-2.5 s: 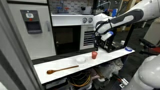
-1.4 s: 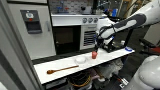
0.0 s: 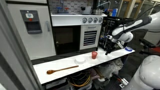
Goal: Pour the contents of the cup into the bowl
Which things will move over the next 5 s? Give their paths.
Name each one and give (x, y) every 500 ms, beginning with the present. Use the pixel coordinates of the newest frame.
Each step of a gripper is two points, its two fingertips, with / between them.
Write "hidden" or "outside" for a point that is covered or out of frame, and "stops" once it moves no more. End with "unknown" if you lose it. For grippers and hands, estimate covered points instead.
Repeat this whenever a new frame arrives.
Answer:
gripper: (105, 51)/(106, 55) (103, 51)/(105, 56) (103, 51)/(104, 55) (100, 52)/(102, 56) (100, 53)/(102, 58) (101, 54)/(102, 58) (100, 54)/(101, 59) (98, 55)/(99, 59) (97, 55)/(98, 59) (96, 55)/(97, 59) (95, 56)/(96, 60)

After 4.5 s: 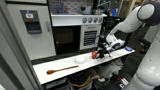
red plastic cup: (94, 55) (94, 56) (94, 56) (94, 55) (94, 55) (94, 55) (94, 53) (93, 53) (92, 52) (90, 52) (87, 52)
gripper: (96, 55)/(97, 59) (95, 56)/(96, 60) (95, 55)/(96, 59) (94, 54)/(95, 57) (94, 54)/(95, 57) (95, 54)/(96, 57) (94, 52)/(96, 55) (93, 51)/(95, 55) (91, 50)/(94, 54) (89, 51)/(92, 54) (87, 50)/(90, 53)

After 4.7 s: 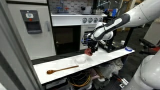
red plastic cup: (88, 52) (86, 52) (84, 52) (85, 53) (85, 53) (85, 53) (85, 53) (85, 53) (85, 53) (85, 53) (85, 52)
gripper: (88, 50)/(91, 54) (86, 50)/(89, 53) (84, 50)/(87, 54) (84, 52)/(87, 55) (83, 52)/(87, 55) (83, 52)/(87, 54) (82, 51)/(86, 54) (82, 52)/(86, 54) (83, 52)/(87, 53) (83, 51)/(87, 53) (82, 50)/(87, 51)

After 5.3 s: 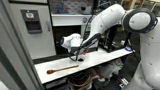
red plastic cup: (84, 51) (84, 51) (82, 51) (82, 52) (82, 52) (84, 50) (84, 48) (81, 44) (78, 40) (73, 40) (70, 43)
gripper: (82, 50)/(86, 51) (81, 50)/(85, 51) (79, 50)/(84, 51) (78, 51)/(83, 52) (80, 50)/(84, 52) (82, 49)/(86, 51) (82, 46)/(86, 49) (81, 41)/(84, 45) (79, 38)/(80, 42) (74, 37)/(73, 42) (71, 41)/(71, 45)

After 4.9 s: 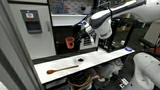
red plastic cup: (70, 42) (71, 46) (71, 49) (70, 51) (70, 53) (70, 53) (70, 53) (69, 54) (67, 56) (63, 58) (61, 59)
gripper: (71, 40)/(71, 45) (72, 44)/(72, 48) (73, 47)/(73, 51) (71, 50)/(72, 54) (71, 51)/(71, 55) (71, 51)/(71, 55) (71, 51)/(71, 55) (70, 52)/(71, 56) (68, 54)/(69, 58) (64, 55)/(65, 60) (62, 57)/(63, 61)

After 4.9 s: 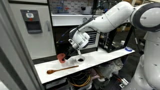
red plastic cup: (62, 58) (61, 60) (60, 62) stops
gripper: (63, 56)/(63, 60) (62, 58)/(62, 62) (61, 60)/(62, 64) (62, 61)/(62, 65) (61, 60)/(61, 64) (61, 60)/(61, 65) (61, 61)/(61, 65) (61, 61)/(61, 65) (61, 60)/(62, 66) (61, 59)/(62, 65) (63, 56)/(64, 62)

